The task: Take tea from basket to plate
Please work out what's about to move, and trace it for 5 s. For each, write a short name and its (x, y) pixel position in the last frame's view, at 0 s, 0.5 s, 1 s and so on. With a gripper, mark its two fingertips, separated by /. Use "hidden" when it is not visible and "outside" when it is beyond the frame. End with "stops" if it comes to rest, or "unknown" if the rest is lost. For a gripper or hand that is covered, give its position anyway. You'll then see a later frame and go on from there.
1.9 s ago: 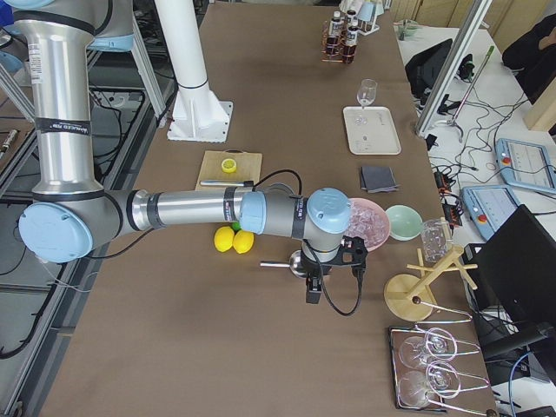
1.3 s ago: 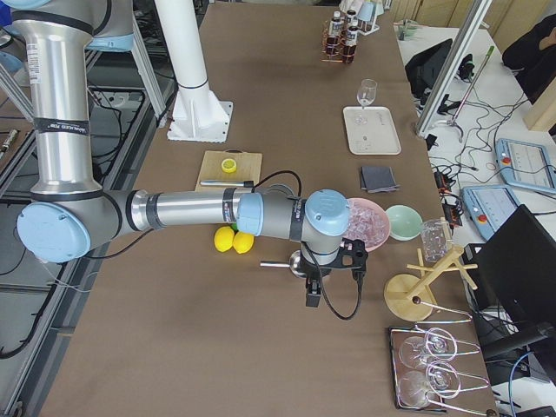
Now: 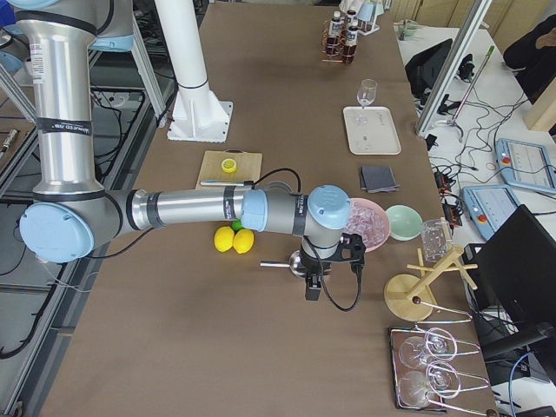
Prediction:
robot's left gripper: outside/(317, 3) outside/(316, 2) outside/(318, 0) outside outside outside outside outside (347, 1)/(334, 1) (343, 2)/(339, 2) outside

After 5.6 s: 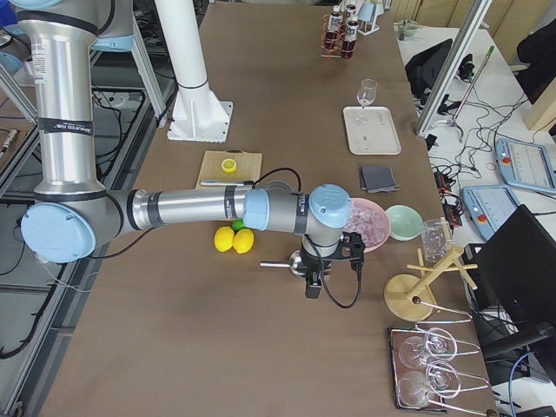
tea bottle with white cap: (349, 38) (344, 44) (339, 50) (334, 56) (328, 62) (317, 77) (306, 92) (295, 106) stops
copper wire bottle basket: (338, 33) (332, 38) (327, 43) (320, 50) (313, 58) (302, 70) (292, 82) (281, 94) (281, 97) stops
robot's left gripper: outside outside (342, 1)/(338, 2) (334, 4)/(330, 5) (326, 10)/(321, 11) (309, 25)/(304, 26) (297, 41)/(291, 41) (293, 55)/(287, 56) (293, 57)/(288, 58) stops
robot's right gripper: (309, 262)/(309, 293) (309, 262)/(310, 293) (310, 261)/(312, 291) (311, 259)/(313, 289) (330, 230)/(338, 256) (347, 183)/(358, 206) (344, 149)/(357, 168) (327, 123)/(340, 139) (329, 96)/(344, 112) (317, 77)/(331, 92) (304, 80)/(317, 94)

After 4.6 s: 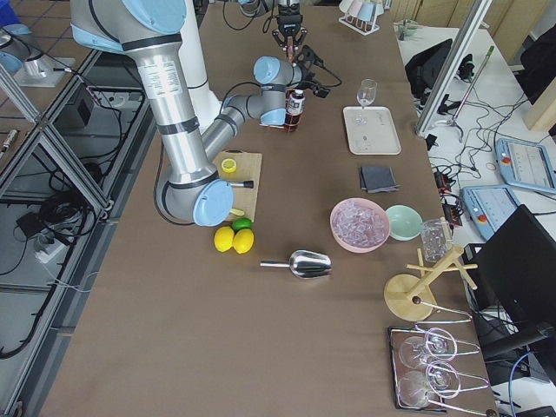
robot's right gripper: (315, 77)/(329, 92) (303, 80)/(316, 94) (298, 80)/(310, 94) (293, 81)/(305, 95) (292, 82)/(304, 95) (293, 84)/(304, 96) (300, 86)/(309, 94) (302, 88)/(309, 94) (303, 87)/(309, 93) (304, 89)/(308, 93) (302, 80)/(307, 84)

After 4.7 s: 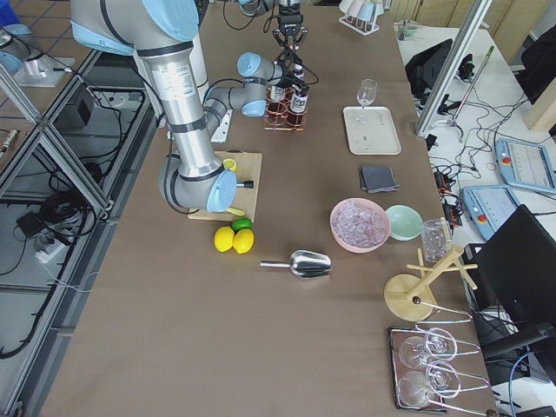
tea bottle with white cap: (297, 106) (296, 101) (308, 94) (320, 88) (332, 81) (362, 98) (388, 114) (384, 117) (380, 120) (377, 123) (376, 123)
copper wire bottle basket: (284, 102) (283, 102) (284, 102) (285, 102) (286, 102) (293, 95) (300, 87) (310, 71) (320, 56) (329, 42) (333, 38)
robot's left gripper: (292, 60)/(287, 60) (292, 60)/(287, 60) (292, 60)/(287, 60) (292, 60)/(287, 60) (292, 60)/(287, 60) (297, 56)/(292, 56) (305, 48)/(300, 49) (320, 30)/(314, 30) (330, 11)/(325, 12) outside/(329, 0) outside
robot's right gripper: (304, 87)/(308, 91) (302, 75)/(306, 80) (313, 66)/(317, 71) (329, 53)/(335, 58) (353, 56)/(359, 61) (381, 76)/(387, 81) (398, 86)/(403, 90) (392, 90)/(396, 94) (390, 94)/(394, 98) (385, 97)/(389, 102) (383, 97)/(390, 104)

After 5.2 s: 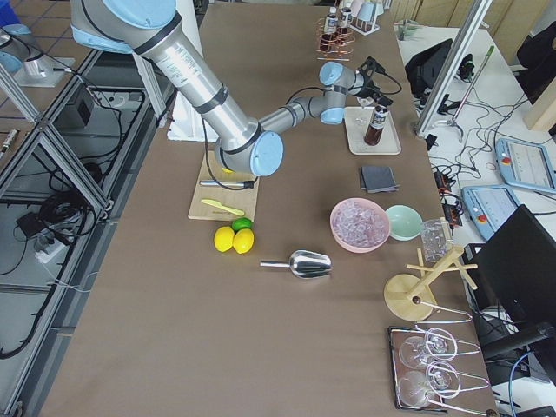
robot's right gripper: (379, 93)/(390, 104) (384, 86)/(398, 99) (378, 118)/(390, 132) (362, 173)/(366, 193) (317, 248)/(316, 275) (301, 267)/(297, 297) (300, 257)/(294, 287) (296, 261)/(289, 291) stops

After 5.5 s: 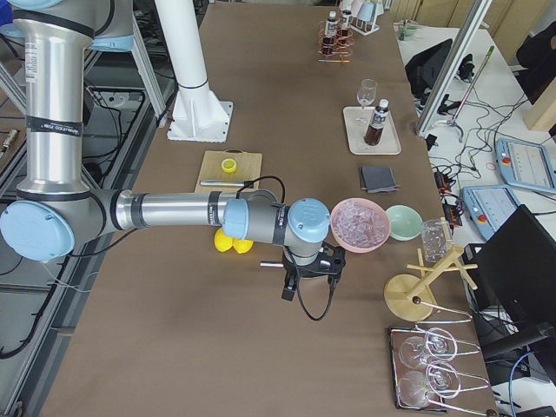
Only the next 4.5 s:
robot's left gripper: outside outside outside outside outside outside/(312, 2) stops

